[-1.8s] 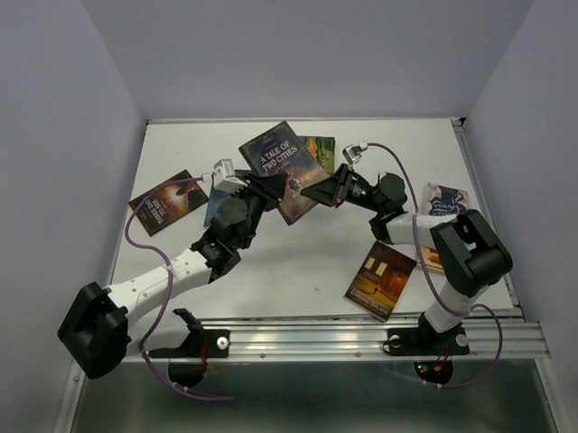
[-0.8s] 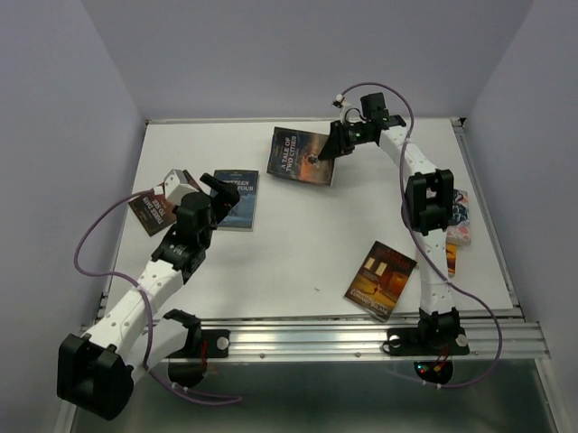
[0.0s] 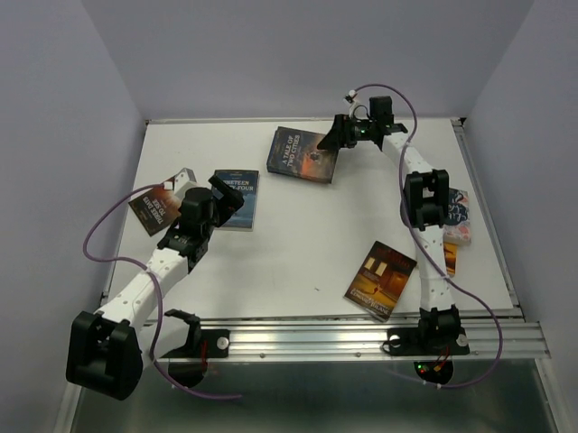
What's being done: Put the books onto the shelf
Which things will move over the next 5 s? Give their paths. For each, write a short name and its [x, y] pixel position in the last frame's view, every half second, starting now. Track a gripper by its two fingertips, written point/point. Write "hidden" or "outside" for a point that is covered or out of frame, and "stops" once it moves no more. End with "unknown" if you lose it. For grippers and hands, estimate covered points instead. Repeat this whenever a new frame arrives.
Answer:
blue Nineteen Eighty-Four book: [233, 199] [233, 199] [233, 199] [233, 199] [233, 199] [257, 211] [277, 221] [282, 226] stops
robot's left gripper: [218, 210]/[239, 192] [213, 213]/[234, 194] [199, 214]/[220, 194] [206, 195]/[229, 179] [208, 200]/[231, 187] [235, 209]/[254, 205] [262, 238]/[286, 232] [242, 230]/[270, 218] [239, 235]/[264, 223] [244, 236]/[269, 225] [253, 232]/[277, 221]
robot's right gripper: [316, 145]/[326, 144] [331, 139]/[351, 132] [293, 184]/[309, 163] [302, 170]/[318, 150] [302, 177]/[321, 158] [306, 178]/[328, 163] [313, 202]/[338, 200] [309, 225]/[336, 223] [308, 221]/[336, 220] [301, 223]/[328, 221] [301, 225]/[320, 225]

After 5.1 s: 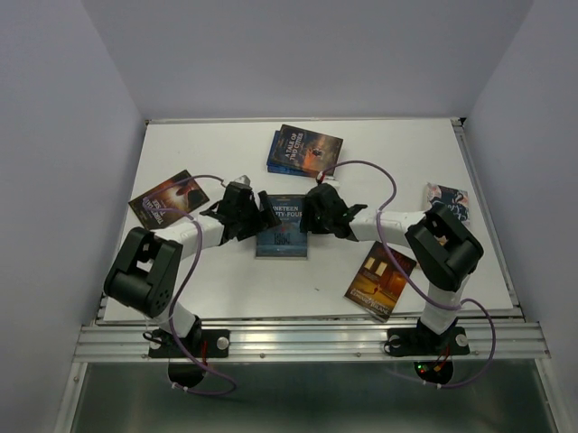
blue Nineteen Eighty-Four book: [282, 226] [285, 222] [280, 224] [280, 224] [287, 223] [294, 222] [300, 216] [301, 211] [296, 215] [293, 220] [294, 224]
robot's left gripper: [257, 231]/[280, 221] [266, 211]/[288, 203] [283, 217]/[305, 211] [253, 222]/[277, 212] [257, 227]/[279, 218] [270, 227]/[289, 220] [278, 221]/[295, 211] [286, 200]/[303, 190] [315, 197]/[331, 192] [296, 197]/[315, 191] [268, 207]/[290, 198]
robot's right gripper: [301, 225]/[317, 225] [299, 224]/[312, 225] [297, 224]/[309, 225] [296, 225]/[308, 225] [295, 224]/[306, 225] [301, 219]/[311, 219] [311, 212]/[321, 213] [314, 212]/[323, 213] [307, 218]/[315, 219] [309, 224]/[317, 224] [312, 229]/[320, 230]

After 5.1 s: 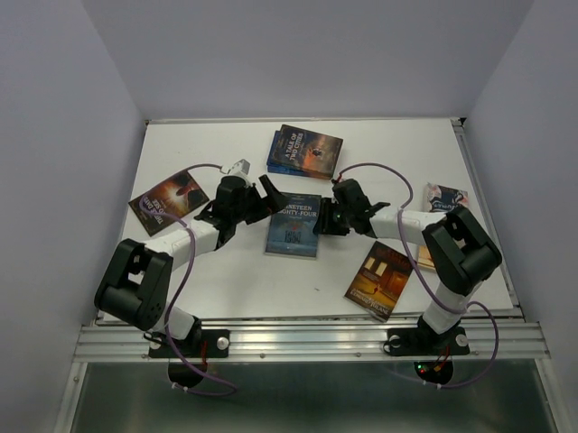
blue Nineteen Eighty-Four book: [294, 225] [293, 225] [293, 224] [297, 216] [315, 212] [309, 207] [303, 187] [299, 124] [297, 126] [304, 144] [305, 148]
robot's left gripper: [266, 210]/[288, 200] [263, 220]/[284, 211] [267, 223]/[287, 214] [275, 208]/[289, 200] [309, 223]/[322, 220] [310, 225]/[312, 225] [297, 207]/[302, 207] [295, 134]/[300, 132] [298, 137]/[301, 133] [301, 163]/[312, 147] [301, 174]/[321, 156]
robot's right gripper: [313, 231]/[322, 231] [313, 232]/[319, 232] [312, 230]/[315, 230] [314, 231]/[316, 231] [314, 232]/[316, 232] [314, 231]/[315, 232] [324, 233]/[326, 233] [346, 209]/[351, 210] [360, 206]/[364, 208] [363, 207]/[369, 210] [350, 214]/[376, 220]

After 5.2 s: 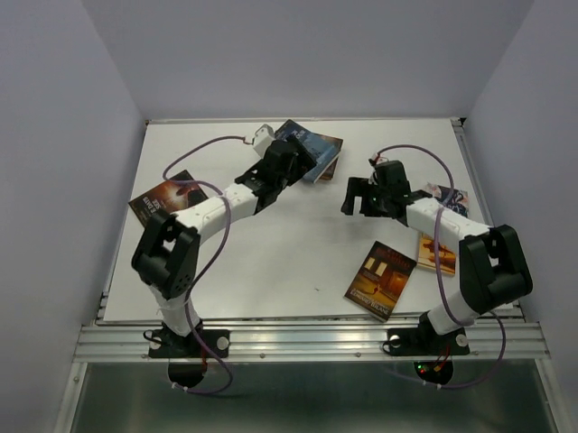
brown Three Days to See book: [169, 202] [169, 202] [169, 202] [169, 202] [175, 203] [182, 205] [214, 221] [252, 241] [275, 253] [275, 251] [276, 244]
robot's left gripper: [288, 174]/[311, 157] [191, 203]/[206, 178] [157, 221]/[167, 193] [156, 205]/[168, 179] [165, 204]/[177, 183] [174, 207]/[191, 190] [228, 220]/[251, 209] [278, 261]/[304, 259] [259, 280]/[284, 272] [269, 290]/[296, 281] [248, 260]/[272, 242]
robot's right gripper: [341, 208]/[367, 209] [311, 186]/[338, 180] [321, 177]/[348, 175] [324, 175]/[351, 174] [322, 178]/[350, 177] [334, 182]/[363, 182] [339, 179]/[368, 181] [320, 193]/[346, 190] [275, 219]/[293, 204] [264, 231]/[278, 216] [281, 243]/[299, 231]

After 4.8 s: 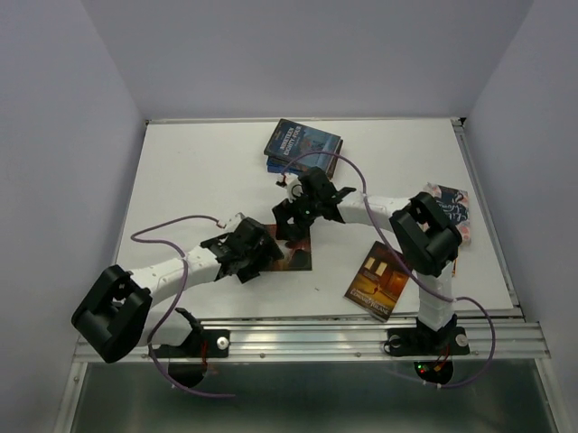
brown Three Days to See book: [275, 247] [278, 242] [277, 238] [276, 235] [280, 229] [297, 207] [296, 207] [299, 212] [305, 205] [307, 204] [318, 164]
robot's left gripper: [256, 271]/[280, 255] [248, 252]/[271, 235] [250, 248]/[273, 232] [250, 246]/[274, 231] [249, 249]/[271, 232] [251, 243]/[269, 225] [251, 223]/[269, 208] [263, 218]/[279, 206] [277, 218]/[288, 206] [286, 212]/[290, 208] [287, 207]/[287, 207]
robot's right gripper: [275, 238]/[291, 223] [281, 241]/[300, 231] [279, 233]/[298, 225] [285, 229]/[294, 225] [294, 223]/[294, 223] [301, 200]/[301, 200] [304, 200]/[304, 200] [310, 201]/[310, 201] [314, 193]/[314, 193] [316, 194]/[316, 194] [320, 171]/[320, 171]

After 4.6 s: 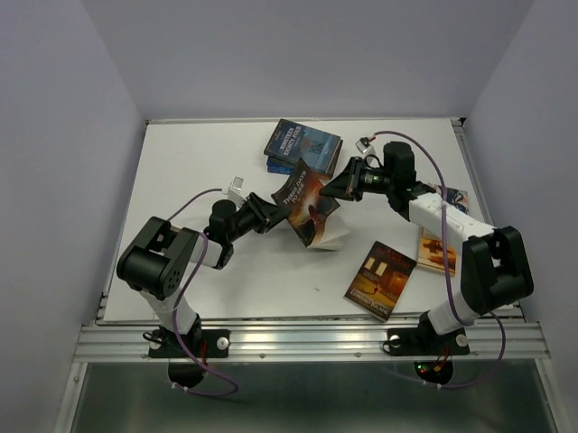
brown Three Days to See book: [307, 204] [320, 155] [329, 115] [318, 116] [302, 139] [300, 149] [301, 148] [302, 147] stops
robot's left gripper: [286, 213]/[289, 209] [286, 206]/[286, 206] [257, 199]/[257, 199] [239, 199]/[239, 199] [238, 204]/[238, 204] [240, 202]/[240, 202] [228, 204]/[234, 201] [211, 210]/[233, 194] [212, 212]/[234, 196] [216, 209]/[238, 193] [235, 207]/[257, 195]
robot's right gripper: [318, 191]/[318, 191] [321, 166]/[321, 166] [338, 90]/[338, 90] [317, 104]/[317, 104] [306, 132]/[306, 132] [314, 143]/[335, 134] [268, 184]/[286, 161] [290, 178]/[308, 159] [304, 171]/[320, 156] [309, 164]/[327, 149] [357, 200]/[386, 208]

